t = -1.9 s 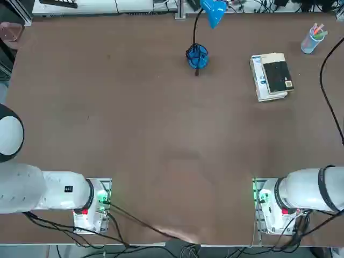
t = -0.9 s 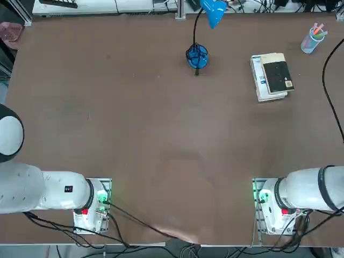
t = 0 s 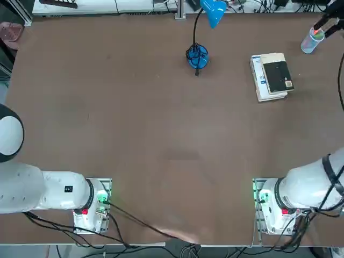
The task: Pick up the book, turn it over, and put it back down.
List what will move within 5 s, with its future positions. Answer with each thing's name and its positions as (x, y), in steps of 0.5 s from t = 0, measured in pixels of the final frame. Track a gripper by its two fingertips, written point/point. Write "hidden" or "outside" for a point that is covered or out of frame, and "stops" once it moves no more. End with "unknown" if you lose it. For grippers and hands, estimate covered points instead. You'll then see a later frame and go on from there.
right gripper: (315, 28)/(326, 37) (307, 49)/(312, 59) (300, 59)/(300, 69) (293, 66)/(292, 75) (291, 65)/(291, 75) (289, 65)/(290, 75) (286, 64)/(287, 75) (285, 64)/(285, 74) (284, 66)/(284, 71) (282, 69)/(283, 72) (286, 66)/(286, 68)

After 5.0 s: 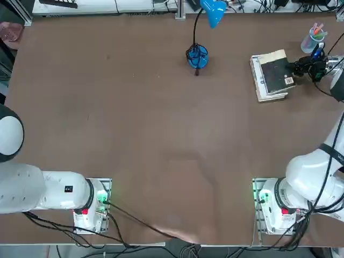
black book with cream band: (276, 71) (290, 63) (304, 52) (312, 41) (306, 41) (293, 49) (282, 55) (279, 59) (277, 60) (275, 60) (274, 61)
right gripper: (286, 66)/(286, 68) (299, 53)/(300, 55) (312, 37)/(313, 39) (315, 24)/(317, 25) (305, 27)/(306, 28) (289, 39)/(290, 41) (275, 51)/(275, 53) (269, 57)/(269, 60) (266, 60)/(266, 62) (264, 61)/(264, 64) (264, 62)/(264, 65)

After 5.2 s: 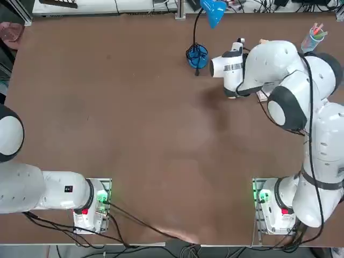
black book with cream band: (274, 61) (273, 63) (271, 66) (271, 67) stops
right gripper: (264, 63)/(264, 66) (263, 65)/(263, 68) (262, 67)/(262, 69) (261, 69)/(261, 71) (261, 70)/(261, 72) (261, 70)/(261, 73) (261, 70)/(261, 73) (261, 69)/(261, 74) (261, 68)/(262, 75) stops

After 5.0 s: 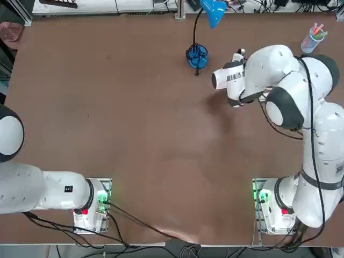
right gripper: (261, 66)/(261, 76) (260, 65)/(261, 76) (258, 66)/(259, 77) (256, 66)/(257, 77) (256, 66)/(257, 76) (255, 65)/(257, 76) (255, 65)/(257, 75) (255, 65)/(259, 75) (254, 66)/(261, 74) (254, 66)/(265, 71) (256, 64)/(270, 67)

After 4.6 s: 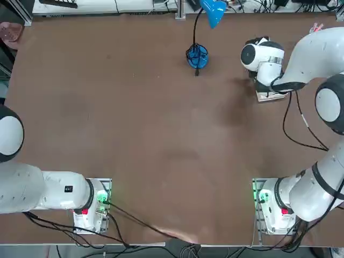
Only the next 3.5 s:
right gripper: (254, 66)/(266, 71) (257, 63)/(271, 66) (264, 57)/(279, 57) (271, 50)/(288, 48) (279, 36)/(298, 34) (290, 19)/(310, 18) (302, 12)/(324, 11) (298, 14)/(319, 14)

